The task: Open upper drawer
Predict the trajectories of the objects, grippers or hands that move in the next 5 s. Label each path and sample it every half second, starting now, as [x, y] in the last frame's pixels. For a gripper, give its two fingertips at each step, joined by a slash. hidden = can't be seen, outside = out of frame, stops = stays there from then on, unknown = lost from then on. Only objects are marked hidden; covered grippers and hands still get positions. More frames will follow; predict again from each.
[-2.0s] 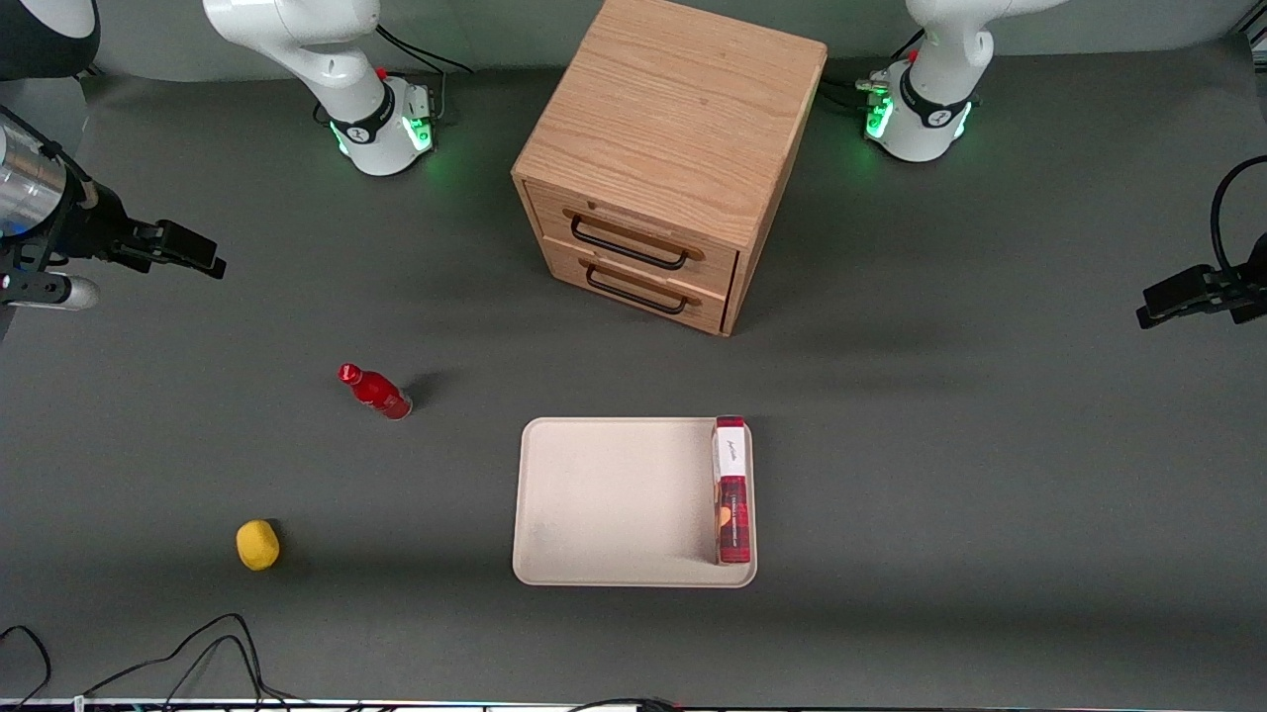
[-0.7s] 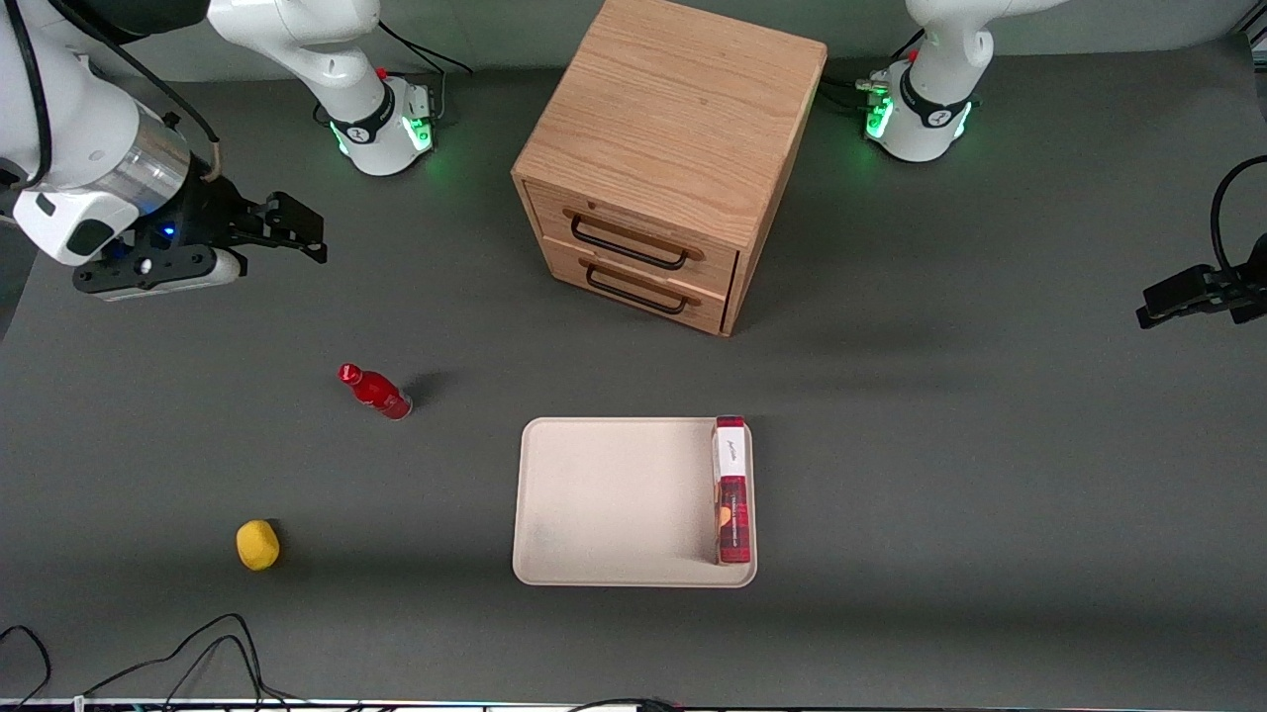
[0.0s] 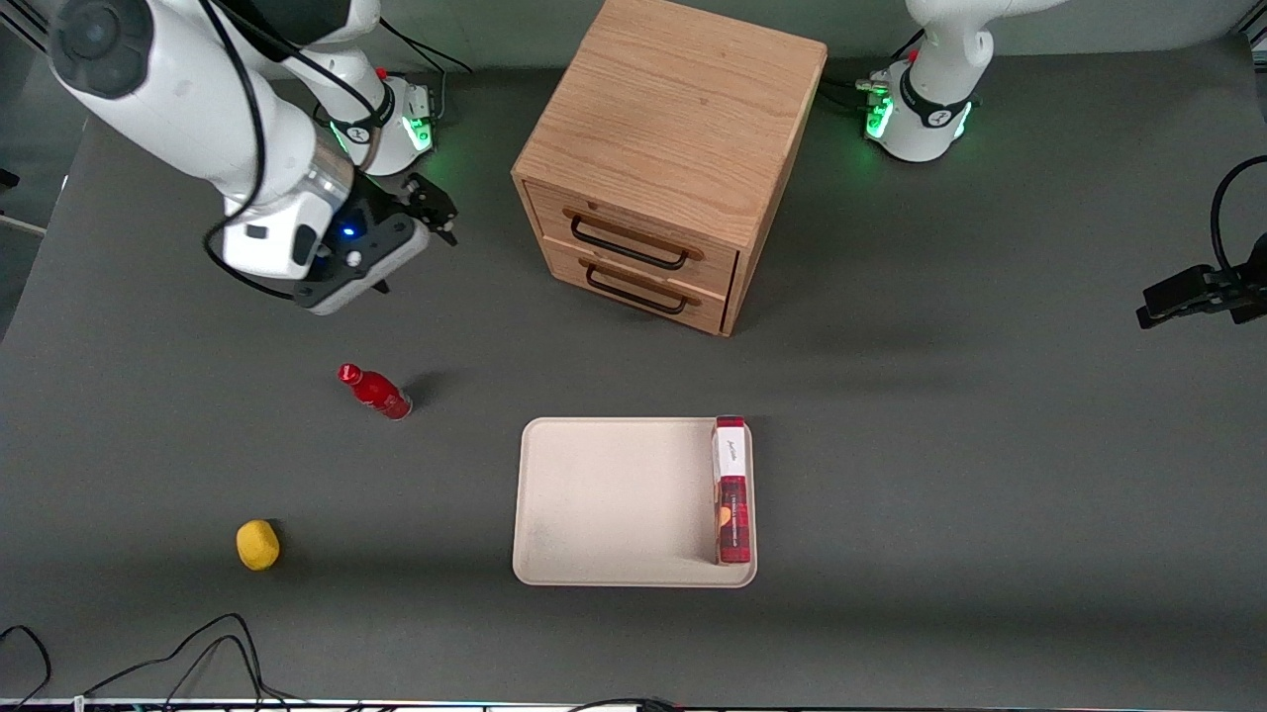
wooden upper drawer with black handle: [659, 166] [659, 166] [659, 166] [659, 166] [659, 166] [659, 166] [659, 166] [659, 166] [659, 166] [656, 173] [647, 193]
gripper: [387, 285]/[450, 241] [511, 304]/[560, 253] [559, 300]/[602, 249] [581, 299]/[620, 248] [585, 293]/[623, 242] [588, 289]/[625, 239] [592, 290]/[628, 239] [596, 305]/[630, 255] [597, 308]/[632, 258] [592, 319]/[626, 268] [579, 336]/[614, 285]

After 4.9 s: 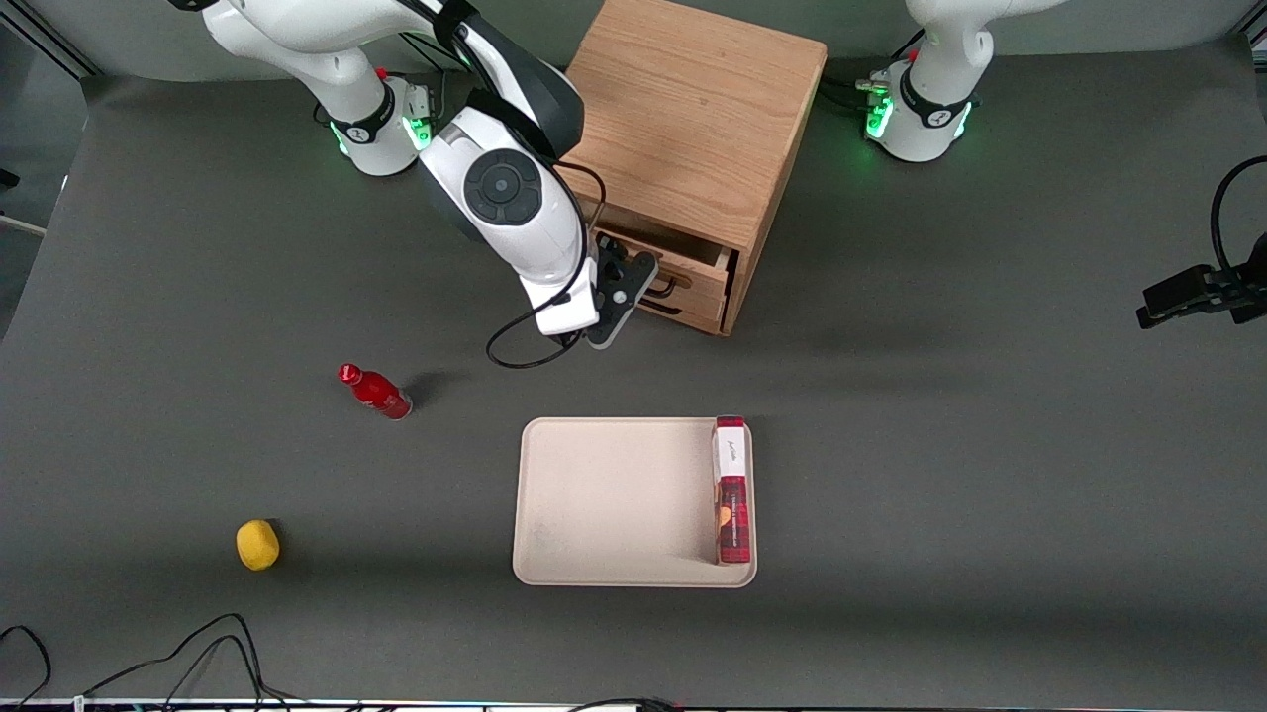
wooden upper drawer with black handle: [649, 188] [643, 204] [636, 218] [629, 235] [623, 248] [618, 261] [612, 273] [605, 289] [600, 301] stops
gripper: [582, 331]/[616, 281] [565, 351]/[601, 300] [558, 364]/[596, 313] [545, 383]/[584, 332] [541, 399]/[581, 348] [538, 413]/[579, 362] [533, 426]/[573, 374] [523, 441]/[565, 389] [516, 450]/[559, 398] stops

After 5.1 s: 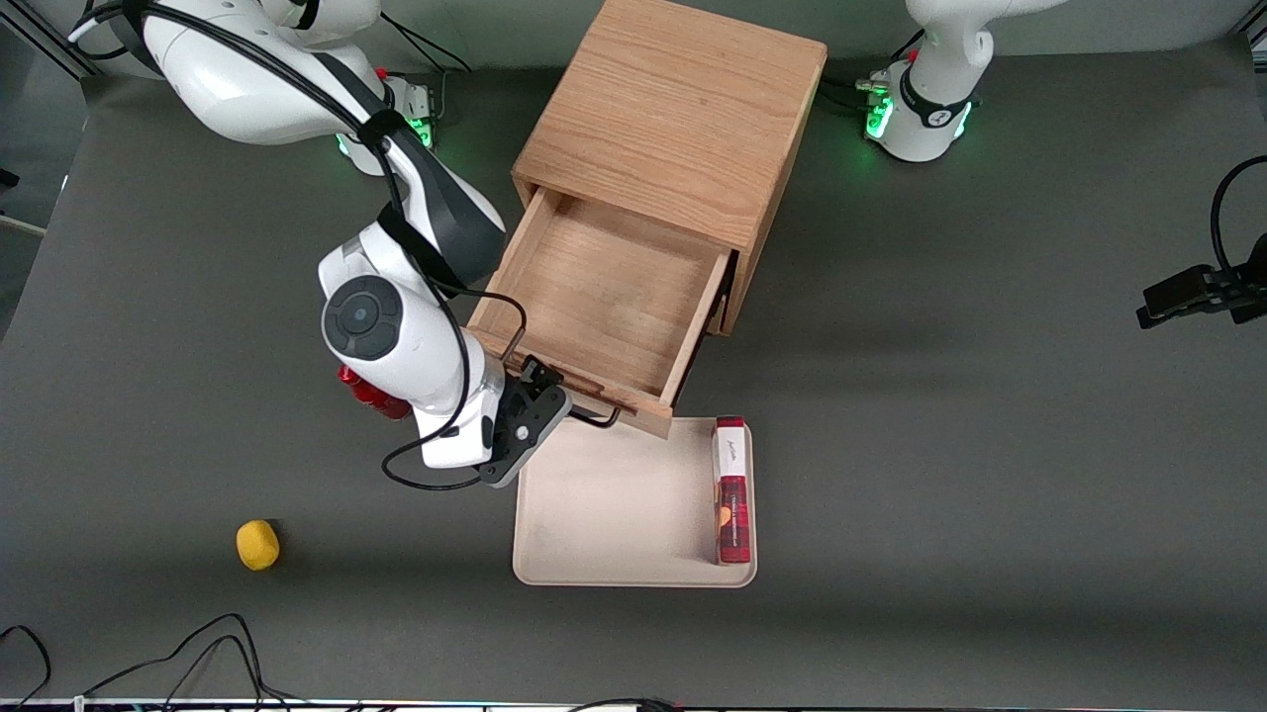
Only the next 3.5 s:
gripper: [512, 456]/[556, 405] [518, 446]/[562, 396] [505, 420]/[546, 371] [461, 394]/[507, 340] [372, 326]/[436, 286] [254, 294]/[326, 288] [203, 289]/[273, 294] [189, 285]/[260, 295]

